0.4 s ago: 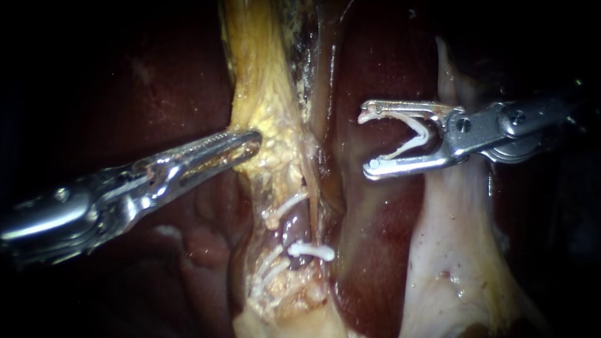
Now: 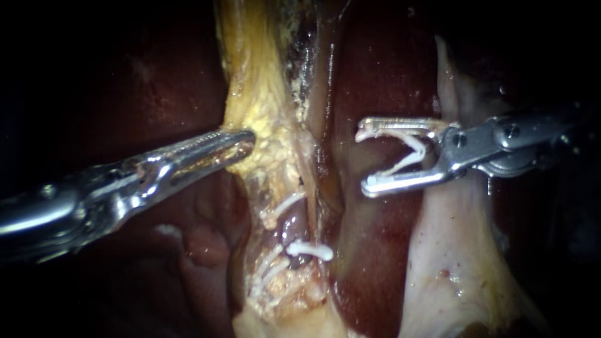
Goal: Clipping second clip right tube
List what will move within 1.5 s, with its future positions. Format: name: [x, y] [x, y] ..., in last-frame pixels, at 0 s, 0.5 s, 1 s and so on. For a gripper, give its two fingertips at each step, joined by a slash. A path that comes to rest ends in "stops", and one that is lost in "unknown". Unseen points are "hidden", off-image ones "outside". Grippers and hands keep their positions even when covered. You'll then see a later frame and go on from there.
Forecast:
white surgical clip: [393, 153] [351, 223] [319, 226] [303, 230]
yellowish gallbladder: [263, 92] [244, 92] stops
left gripper: [254, 137]/[251, 149] [218, 128]/[215, 140] [221, 134]/[217, 146] [222, 135]/[218, 147]
right gripper: [357, 134]/[363, 189] [319, 208]/[322, 252] [286, 215]/[290, 251] [274, 228]/[276, 243]

